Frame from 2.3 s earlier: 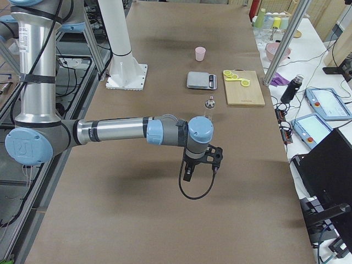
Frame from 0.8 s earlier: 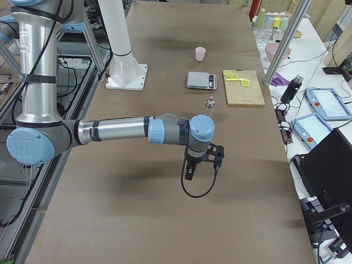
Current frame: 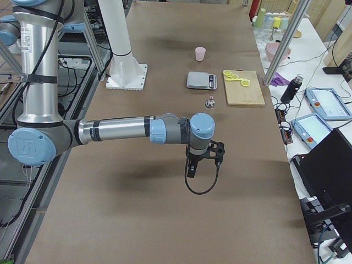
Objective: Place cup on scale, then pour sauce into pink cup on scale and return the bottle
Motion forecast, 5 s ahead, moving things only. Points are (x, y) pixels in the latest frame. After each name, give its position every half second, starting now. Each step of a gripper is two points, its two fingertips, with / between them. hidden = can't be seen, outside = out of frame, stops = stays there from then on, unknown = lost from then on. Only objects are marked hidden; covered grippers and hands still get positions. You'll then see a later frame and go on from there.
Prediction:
robot's left gripper: outside/(198, 1) outside/(198, 1) outside/(198, 1) outside/(198, 1) outside/(198, 1) outside outside/(208, 0) (207, 13)/(209, 16) (205, 28)/(209, 32) (202, 42)/(205, 46) (200, 46)/(203, 51)
robot's right gripper: (194, 156)/(191, 174) (196, 154)/(194, 172) (196, 156)/(195, 174) (196, 162)/(197, 181) (198, 160)/(198, 178) (200, 157)/(200, 176) (199, 156)/(200, 175) (200, 155)/(200, 173) stops

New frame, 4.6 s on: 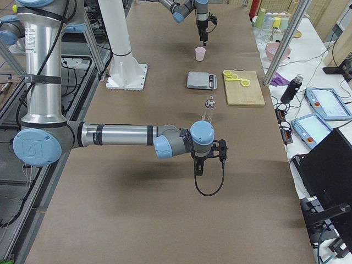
pink plastic cup: (200, 54) (200, 54) (201, 51) (201, 48) (204, 47) (208, 49) (207, 56) (203, 63) (203, 68) (202, 71) (201, 71)
robot's left gripper: (201, 43)/(204, 48) (200, 47)/(203, 51) (199, 49)/(201, 53) (199, 50)/(199, 50) (202, 40)/(202, 40) (207, 42)/(207, 42) (204, 53)/(204, 53) (200, 62)/(200, 62) (200, 66)/(200, 66) (199, 67)/(199, 67) (197, 62)/(202, 67)
robot's right gripper: (199, 153)/(199, 171) (199, 152)/(199, 170) (199, 153)/(199, 171) (199, 153)/(199, 171) (199, 153)/(199, 171) (200, 152)/(199, 170) (201, 150)/(201, 168) (201, 149)/(201, 167) (202, 148)/(202, 166) (201, 147)/(201, 165) (202, 145)/(202, 163)

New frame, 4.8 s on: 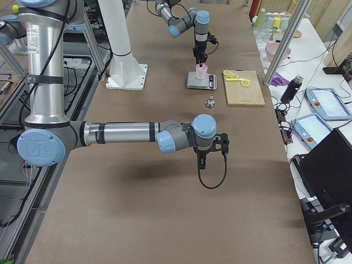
robot's left gripper: (198, 66)/(200, 68) (196, 56)/(203, 61) (194, 45)/(199, 50) (194, 44)/(199, 50) (195, 44)/(200, 50) (195, 44)/(200, 50) (196, 45)/(201, 51) (196, 46)/(201, 51) stops
robot's right gripper: (201, 147)/(201, 165) (203, 140)/(204, 158) (198, 109)/(201, 125) (187, 93)/(191, 106) (188, 88)/(191, 100) (195, 91)/(198, 101) (196, 100)/(199, 110) (198, 109)/(202, 119) (198, 114)/(203, 125) (199, 112)/(204, 122) (203, 110)/(208, 120)

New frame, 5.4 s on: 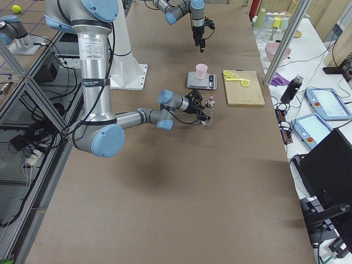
clear glass bottle with metal spout: (208, 112) (215, 107) (222, 101) (228, 95) (224, 87) (219, 79) (216, 79) (212, 78) (210, 77) (211, 75) (212, 73)
robot's left gripper: (197, 48)/(202, 54) (197, 48)/(202, 54) (197, 48)/(201, 54) (204, 41)/(208, 46) (210, 26)/(211, 32) (212, 15)/(213, 21) (213, 13)/(215, 19) stops
robot's right gripper: (205, 110)/(210, 119) (208, 110)/(212, 118) (217, 108)/(221, 114) (225, 96)/(231, 99) (226, 85)/(232, 86) (216, 82)/(221, 79) (211, 83)/(215, 77) (208, 83)/(212, 75) (209, 80)/(213, 72) (211, 80)/(214, 71) (212, 78)/(215, 68)

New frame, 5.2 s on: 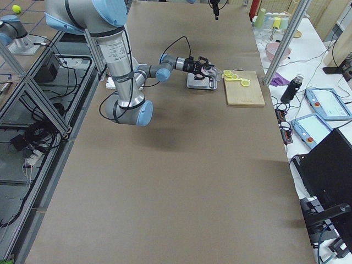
clear glass bottle with metal spout: (212, 72) (212, 74) (211, 75) (211, 76) (213, 73) (218, 89) (224, 106) (226, 119) (223, 128) (220, 136) (219, 137)
robot's right gripper: (212, 77)/(215, 68) (212, 76)/(215, 67) (212, 78)/(215, 69) (210, 80)/(213, 74) (212, 76)/(215, 73) (217, 84)/(221, 85) (224, 101)/(228, 107) (224, 123)/(227, 130) (220, 131)/(223, 139) (218, 133)/(221, 141) (218, 135)/(221, 142)

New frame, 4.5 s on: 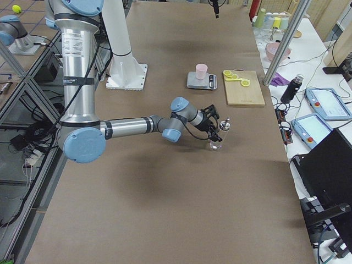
robot's left gripper: (215, 14)/(217, 20) (215, 15)/(216, 20) (215, 15)/(216, 21) (215, 15)/(216, 21) (215, 15)/(216, 21) (215, 15)/(216, 21) (215, 15)/(216, 21) (215, 15)/(217, 21) (215, 16)/(217, 22) (209, 2)/(209, 7) outside/(200, 3)
robot's right gripper: (218, 133)/(221, 141) (218, 134)/(221, 142) (218, 135)/(220, 143) (216, 134)/(219, 144) (207, 133)/(211, 145) (191, 131)/(195, 145) (194, 130)/(198, 146) (210, 153)/(216, 170) (211, 159)/(217, 177) (210, 153)/(214, 171) (209, 152)/(212, 170)

